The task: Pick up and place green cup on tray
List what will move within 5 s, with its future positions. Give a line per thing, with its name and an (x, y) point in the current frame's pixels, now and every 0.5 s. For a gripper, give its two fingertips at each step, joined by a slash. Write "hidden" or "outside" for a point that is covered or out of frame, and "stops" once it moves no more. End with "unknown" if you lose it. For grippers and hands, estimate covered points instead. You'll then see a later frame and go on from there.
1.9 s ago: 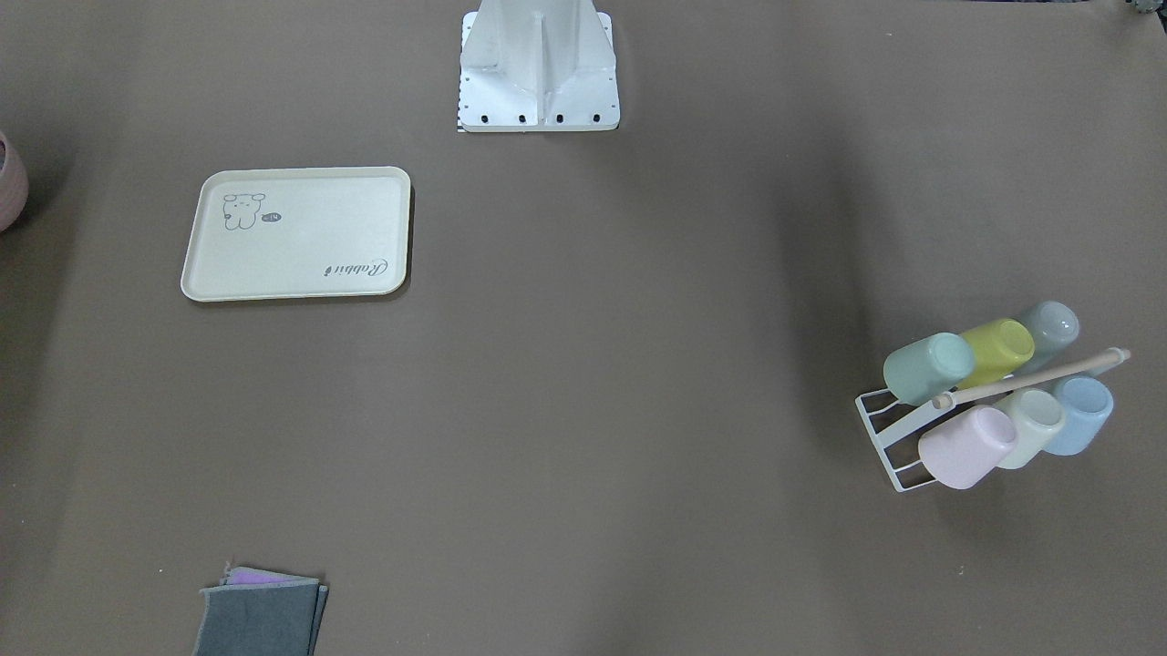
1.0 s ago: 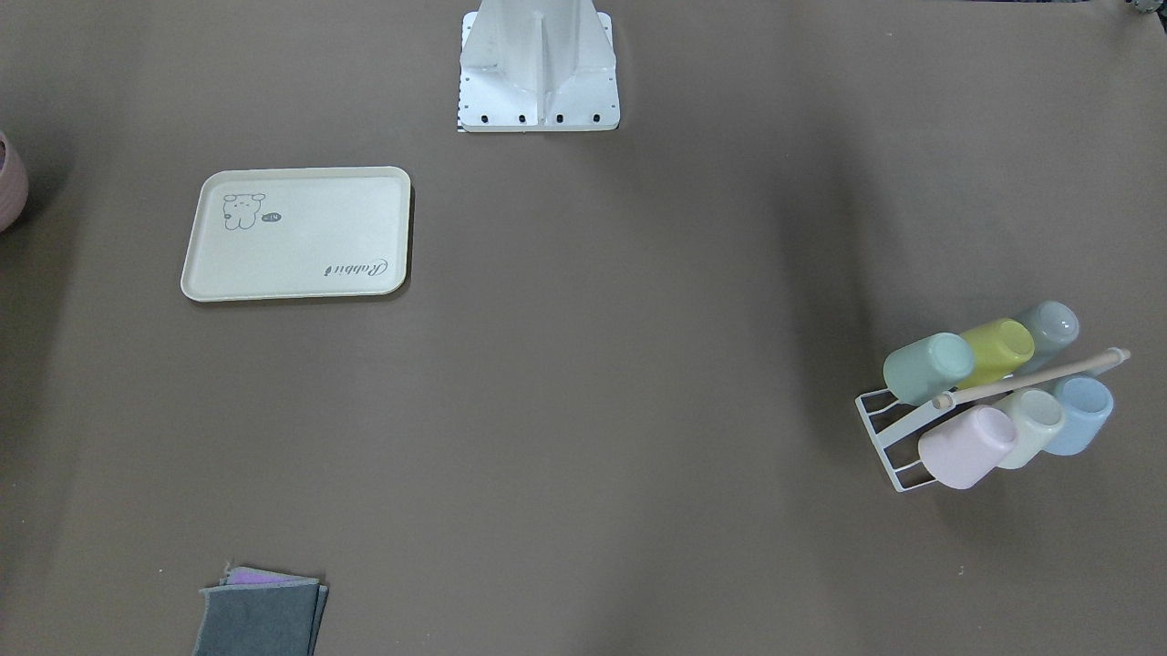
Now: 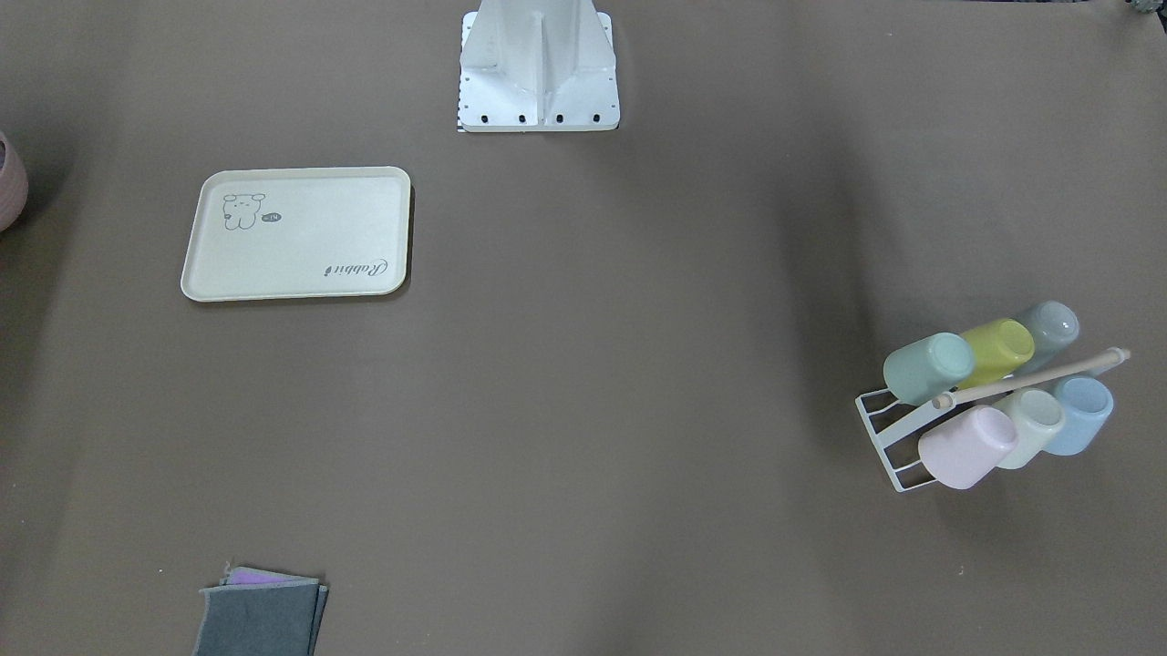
cream rectangular tray: (297, 233) (297, 233) (297, 233) (297, 233) (298, 233) (305, 231) (310, 230) (312, 230) (315, 230) (319, 230) (368, 261)
robot's left gripper: outside outside outside outside/(1146, 198) (1040, 246)/(955, 217) (972, 288)/(911, 241) (889, 307)/(871, 268) (901, 346)/(924, 315) (904, 353)/(946, 322) (899, 360)/(946, 329) (902, 368)/(954, 336)
robot's right gripper: outside outside (35, 287)/outside (165, 272)/(110, 271) (216, 268)/(164, 272) (216, 268)/(197, 270) (207, 262)/(193, 264) (211, 264)/(197, 267) (207, 266)/(202, 266) (211, 265)/(209, 266) (255, 285)/(252, 285)

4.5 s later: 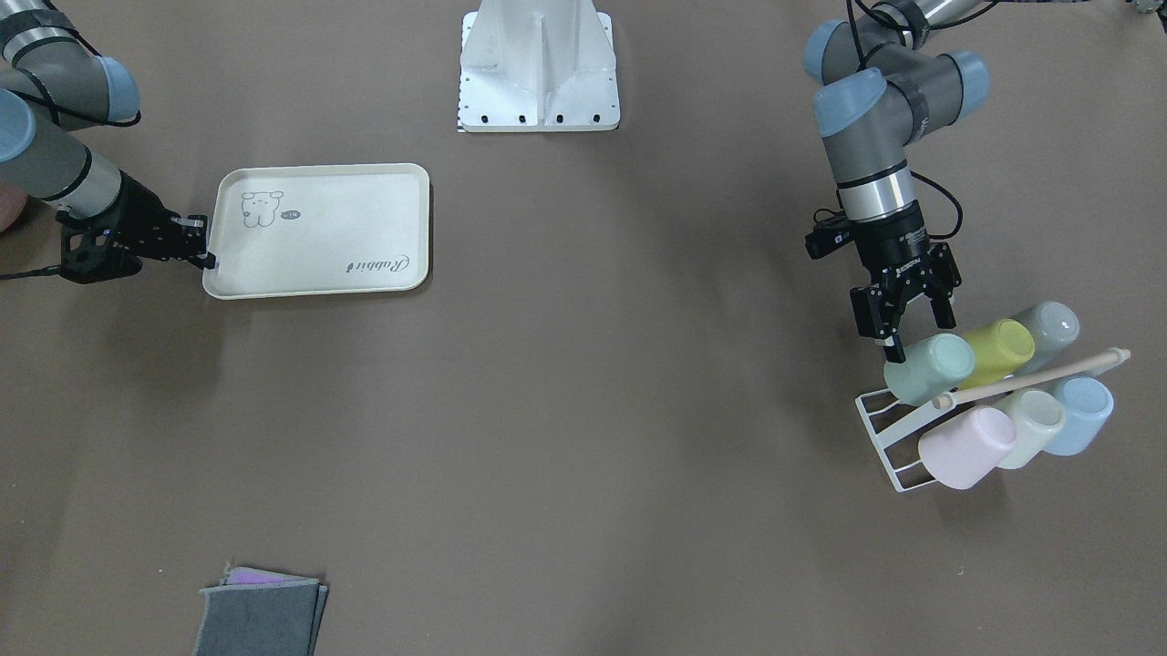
cream rectangular tray: (319, 230) (370, 262) (420, 295) (468, 322) (508, 333) (534, 326) stops
robot's left gripper: (899, 360)/(946, 329) (902, 368)/(954, 337) (900, 372)/(953, 341) (897, 375)/(952, 344) (895, 383)/(950, 352) (900, 390)/(955, 359) (907, 392)/(953, 365) (915, 391)/(957, 368) (914, 389)/(959, 368) (917, 378)/(965, 359) (904, 363)/(951, 346)
robot's right gripper: (212, 266)/(210, 266) (257, 286)/(254, 286) (311, 323)/(308, 323) (357, 364)/(354, 364) (389, 380)/(387, 380) (424, 372)/(421, 372) (433, 361)/(430, 362) (428, 366)/(425, 367) (424, 373)/(414, 375) (374, 403)/(311, 412) (101, 439)/(14, 448)

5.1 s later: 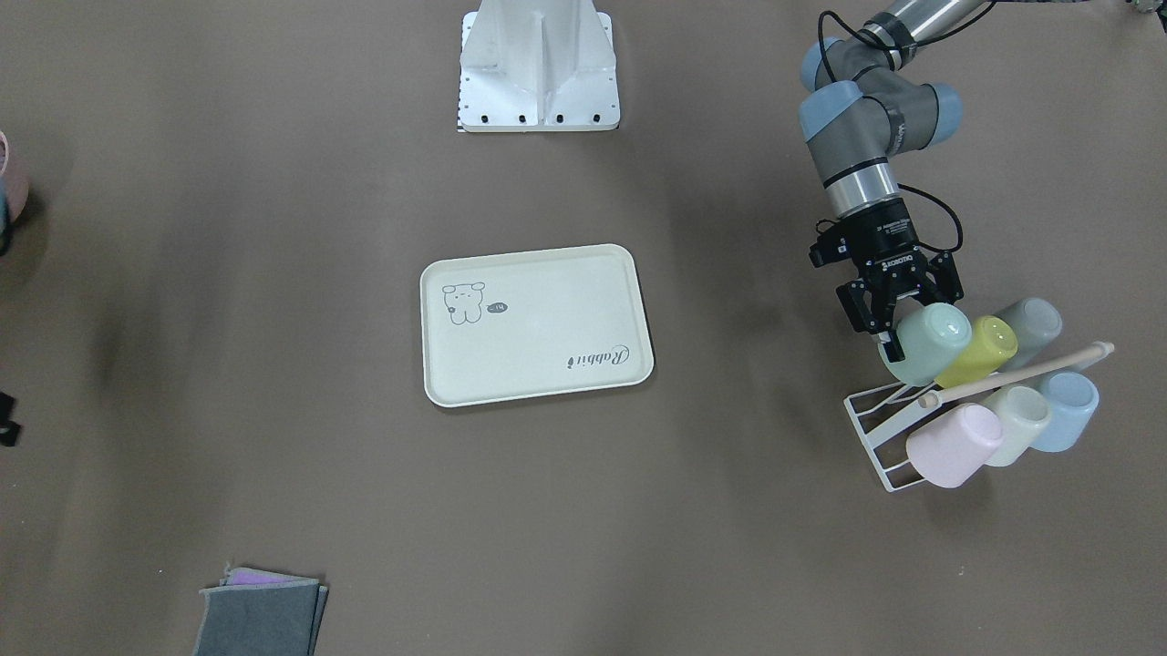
green cup: (926, 344) (930, 314) (934, 283) (927, 257) (877, 247) (777, 266) (677, 286) (623, 288) (571, 290) (531, 292) (531, 295)
robot's left gripper: (902, 360)/(949, 344) (901, 325)/(949, 311) (908, 294)/(957, 283) (904, 266)/(955, 262) (852, 255)/(888, 266) (776, 271)/(775, 279) (677, 303)/(655, 290) (587, 322)/(560, 294) (555, 320)/(530, 284) (537, 315)/(514, 276) (537, 318)/(516, 278)
robot's right gripper: (47, 439)/outside outside outside outside stops

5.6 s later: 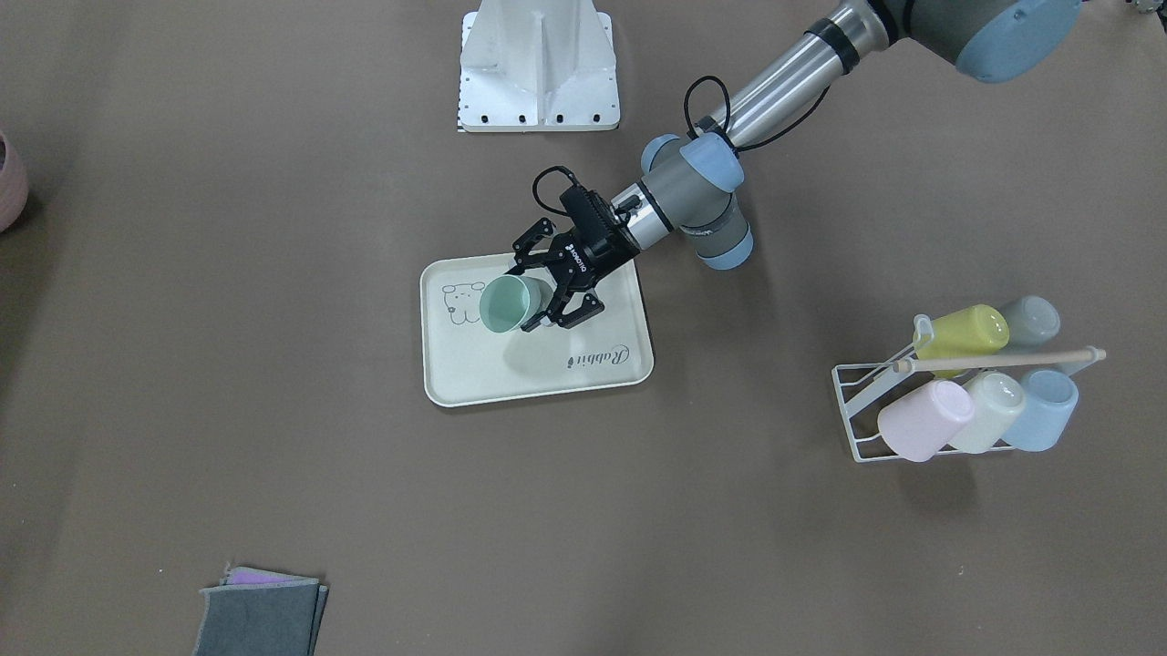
robot's left gripper: (521, 326)/(499, 286) (524, 331)/(502, 292) (527, 330)/(504, 291) (525, 331)/(503, 291) (523, 333)/(499, 293) (532, 337)/(500, 285) (519, 323)/(488, 269) (508, 324)/(464, 265) (598, 349)/(525, 300) (1011, 392)/(884, 376) outside

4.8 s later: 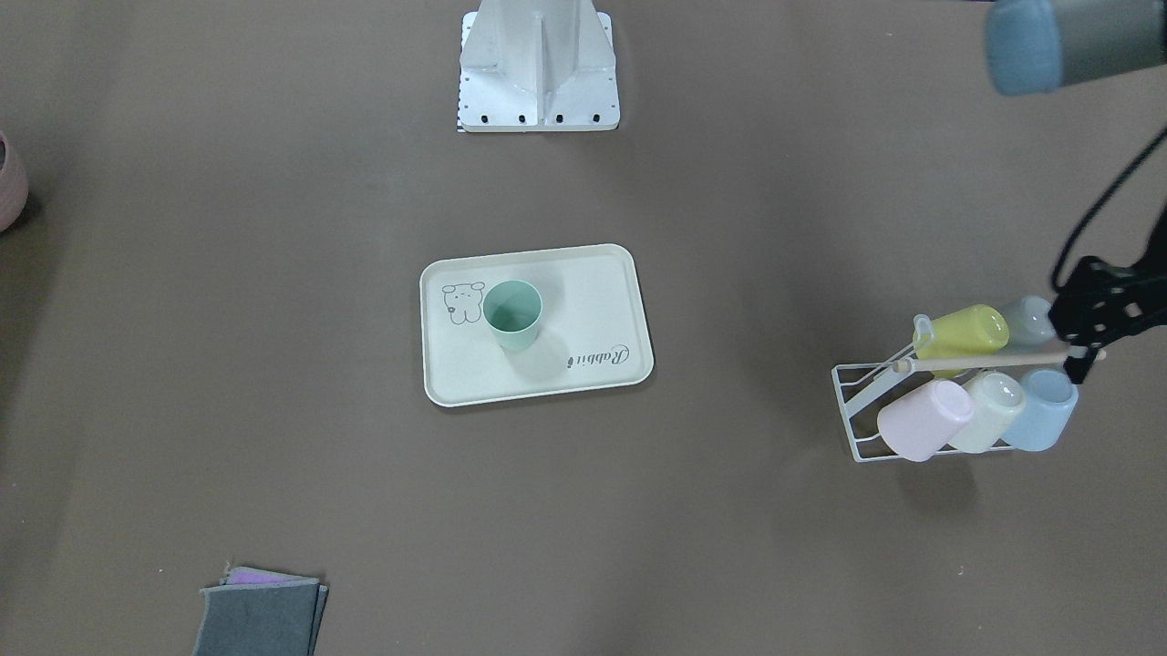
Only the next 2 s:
robot's left gripper: outside/(1071, 376) outside outside outside outside

